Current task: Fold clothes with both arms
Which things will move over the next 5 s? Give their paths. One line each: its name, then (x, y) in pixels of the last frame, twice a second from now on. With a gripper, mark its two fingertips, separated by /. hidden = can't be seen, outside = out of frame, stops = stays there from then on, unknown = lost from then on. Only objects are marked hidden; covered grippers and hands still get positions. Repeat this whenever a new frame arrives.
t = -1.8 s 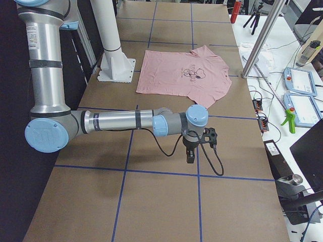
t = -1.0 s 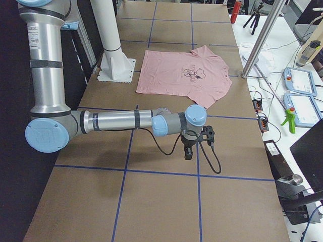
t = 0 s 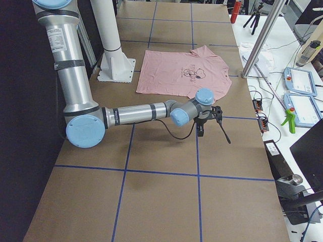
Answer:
robot's left gripper: outside outside outside outside outside outside outside outside outside outside (195, 10)/(193, 12)
robot's right gripper: (197, 122)/(198, 135) (206, 100)/(206, 111) (207, 101)/(205, 110) (206, 104)/(205, 112) (206, 107)/(205, 111) (207, 103)/(207, 105) (209, 93)/(209, 94) (210, 87)/(210, 87) (208, 84)/(207, 87) (209, 73)/(207, 82) (207, 76)/(204, 87)

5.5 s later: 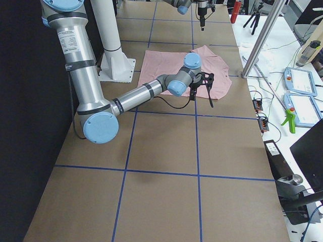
robot's left gripper: (201, 27)/(202, 31) (204, 38)/(205, 43) (205, 42)/(206, 46) (205, 43)/(206, 46) (205, 44)/(205, 47) (204, 45)/(205, 48) (204, 47)/(204, 47) (204, 48)/(204, 48) (206, 58)/(206, 58) (208, 59)/(208, 59) (198, 54)/(200, 57)
robot's right gripper: (197, 86)/(194, 99) (191, 89)/(188, 102) (191, 91)/(188, 104) (191, 91)/(188, 104) (192, 90)/(189, 104) (192, 90)/(189, 103) (192, 90)/(189, 103) (192, 90)/(189, 103) (192, 91)/(189, 104) (193, 90)/(190, 103) (192, 86)/(188, 98)

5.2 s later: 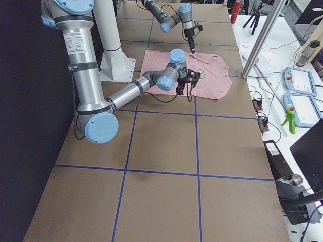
robot's left gripper: (192, 52)/(193, 54) (181, 48)/(182, 49) (179, 47)/(179, 48) (179, 45)/(180, 47) (179, 46)/(180, 47) (179, 46)/(180, 47) (179, 46)/(180, 47) (179, 46)/(180, 47) (175, 44)/(178, 46) (157, 48)/(160, 51) (150, 48)/(153, 52)
robot's right gripper: (188, 83)/(182, 94) (169, 81)/(162, 90) (156, 82)/(148, 89) (148, 85)/(141, 91) (145, 86)/(138, 91) (143, 87)/(136, 92) (140, 88)/(134, 93) (138, 92)/(136, 93) (136, 91)/(136, 91) (136, 87)/(136, 87) (136, 87)/(136, 87)

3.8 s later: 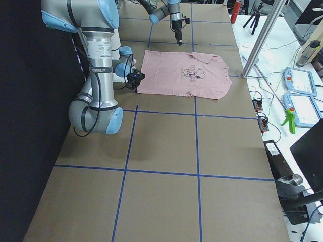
robot's left gripper: (178, 45)/(180, 46) (163, 46)/(166, 49) (151, 48)/(154, 52) (148, 47)/(151, 52) (148, 47)/(150, 52) (147, 49)/(149, 52) (146, 50)/(147, 53) (146, 51)/(146, 52) (141, 51)/(141, 51) (138, 47)/(138, 47) (159, 46)/(159, 46)
robot's right gripper: (136, 92)/(136, 92) (136, 88)/(136, 88) (136, 87)/(136, 87) (136, 87)/(136, 87) (136, 87)/(136, 87) (136, 87)/(136, 87) (136, 87)/(136, 87) (136, 87)/(136, 87) (134, 87)/(134, 88) (136, 84)/(136, 84) (158, 80)/(158, 80)

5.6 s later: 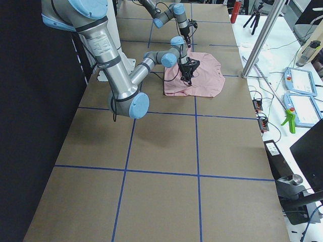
pink printed T-shirt: (193, 74) (195, 74) (197, 74) (199, 74) stops
robot's left gripper: (190, 48)/(190, 48) (201, 48)/(201, 48) (204, 49)/(204, 49) (207, 48)/(207, 48) stops
robot's right gripper: (191, 85)/(191, 85) (205, 89)/(205, 89) (209, 91)/(209, 91) (211, 91)/(211, 91) (213, 92)/(213, 92) (214, 92)/(213, 92) (214, 83)/(211, 88) (199, 84)/(194, 91) (187, 91)/(182, 97) (183, 91)/(178, 97) (182, 91)/(176, 97)

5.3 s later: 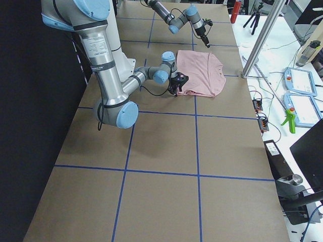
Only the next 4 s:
pink printed T-shirt: (200, 74) (198, 75) (197, 76) (194, 78) (187, 81) (181, 83) (179, 84) (174, 85) (164, 86)
robot's left gripper: (207, 46)/(208, 48) (207, 46)/(208, 48) (201, 43)/(202, 44) (197, 41)/(198, 41) (196, 41)/(197, 42) (196, 41)/(197, 42) (194, 42)/(195, 42) (192, 41)/(193, 42) (185, 40)/(187, 42)
robot's right gripper: (181, 92)/(176, 96) (178, 93)/(178, 93) (177, 88)/(177, 88) (170, 86)/(170, 86) (159, 87)/(159, 87) (153, 88)/(153, 88) (150, 90)/(150, 90) (143, 87)/(143, 87) (129, 84)/(129, 84)

